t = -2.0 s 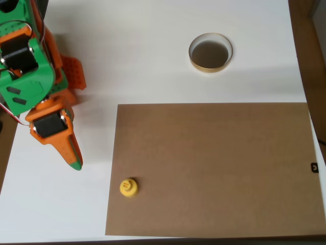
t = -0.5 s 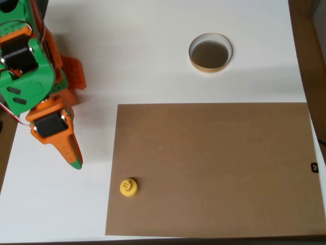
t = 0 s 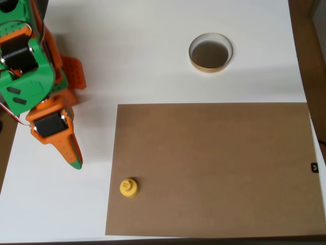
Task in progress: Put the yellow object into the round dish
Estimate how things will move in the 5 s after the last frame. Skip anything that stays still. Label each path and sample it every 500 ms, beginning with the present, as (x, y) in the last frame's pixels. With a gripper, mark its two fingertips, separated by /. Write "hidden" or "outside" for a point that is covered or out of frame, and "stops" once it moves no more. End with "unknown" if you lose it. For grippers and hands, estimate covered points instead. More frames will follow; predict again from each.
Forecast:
gripper: (81, 168)/(81, 168) (81, 168)/(81, 168) (81, 168)/(81, 168) (81, 168)/(81, 168) (74, 171)/(73, 173) (81, 168)/(79, 178) (95, 164)/(100, 177) (102, 166)/(117, 191) (111, 173)/(133, 205) (122, 169)/(144, 196) (121, 180)/(141, 205)

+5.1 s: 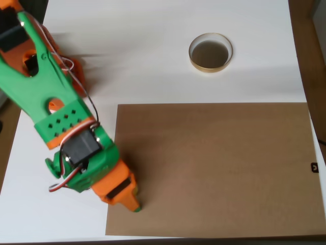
small yellow knobbed cylinder: (129, 188) hidden hidden hidden (132, 162) (150, 119) (161, 73) (167, 50) (185, 44) (206, 44) (209, 43)
gripper: (118, 181)/(136, 205) (120, 183)/(136, 204) (123, 180)/(138, 198) (123, 178)/(129, 185) (130, 167)/(137, 173) (150, 122)/(159, 123) (156, 67)/(166, 64) (159, 52)/(167, 48) (181, 51)/(189, 47) (199, 48)/(207, 44) (202, 50)/(210, 45)

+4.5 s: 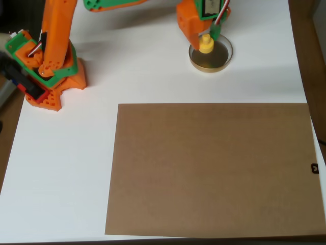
gripper: (199, 48)/(207, 44) (202, 50)/(210, 45) (203, 48)/(211, 43) (200, 49)/(220, 39) (179, 51)/(202, 37) (128, 104)/(158, 94) (106, 143)/(128, 147) (82, 170)/(88, 183) (80, 170)/(80, 181) (73, 173)/(70, 185) (68, 173)/(68, 173)

